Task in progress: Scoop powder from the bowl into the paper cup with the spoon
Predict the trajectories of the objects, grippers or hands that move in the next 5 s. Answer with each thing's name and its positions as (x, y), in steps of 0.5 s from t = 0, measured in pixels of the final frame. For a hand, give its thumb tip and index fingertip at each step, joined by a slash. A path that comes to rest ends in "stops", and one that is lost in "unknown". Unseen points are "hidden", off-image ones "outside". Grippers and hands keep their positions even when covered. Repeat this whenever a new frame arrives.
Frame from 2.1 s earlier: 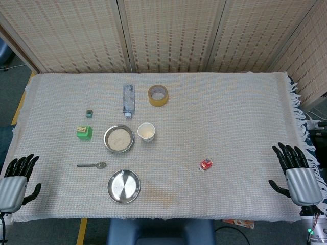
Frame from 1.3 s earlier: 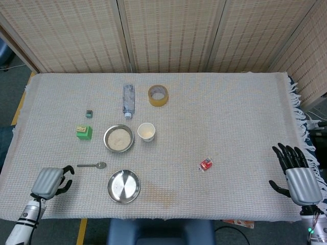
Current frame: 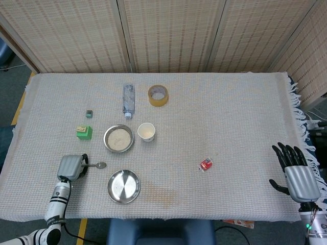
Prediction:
metal spoon: (92, 165) (92, 165) (92, 165) (92, 165) (93, 160) (100, 149) (106, 141) (105, 137) (109, 137) (113, 138) (115, 139)
left robot hand: (86, 167)/(87, 163) (88, 167)/(89, 164) (88, 167)/(89, 164) (87, 167)/(87, 163) (87, 161)/(88, 157) (94, 151)/(95, 147) (101, 143)/(102, 138) (102, 139)/(105, 133) (106, 138)/(110, 132) (109, 139)/(114, 135) (110, 140)/(116, 136)
right robot hand: (270, 180)/(273, 146) (271, 180)/(273, 145) (270, 180)/(273, 145) (269, 180)/(272, 146) (269, 182)/(270, 148) (268, 184)/(269, 149) (267, 185)/(268, 151) (266, 188)/(265, 154) (263, 192)/(261, 157) (261, 195)/(258, 160) (262, 195)/(259, 160)

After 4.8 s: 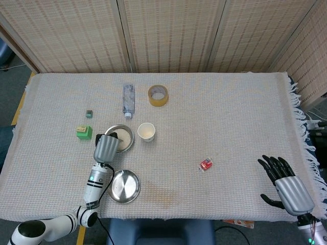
metal spoon: (115, 139) (114, 139) (114, 140) (112, 140) (109, 137) (108, 137) (108, 139) (114, 134) (125, 129) (131, 126) (135, 124)
left robot hand: (111, 140)/(116, 136) (110, 140)/(115, 137) (110, 140)/(116, 136) (108, 140)/(112, 135) (104, 138)/(107, 133) (103, 137)/(105, 133) (102, 141)/(103, 136) (108, 136)/(109, 132) (119, 131)/(121, 126) (126, 128)/(127, 123) (130, 125)/(134, 120)

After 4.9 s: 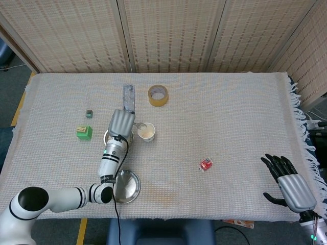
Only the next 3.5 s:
metal spoon: (134, 124) (137, 124) (138, 126) (134, 128) (124, 160) (126, 182) (125, 187) (124, 185)
left robot hand: (130, 126)/(132, 120) (133, 125)/(138, 119) (134, 127)/(141, 123) (130, 129)/(134, 124) (117, 160)/(120, 155) (118, 181)/(121, 175) (118, 191)/(126, 177) (105, 183)/(110, 159)
right robot hand: (264, 193)/(261, 158) (265, 194)/(262, 158) (264, 195)/(260, 160) (263, 196)/(260, 160) (262, 199)/(258, 163) stops

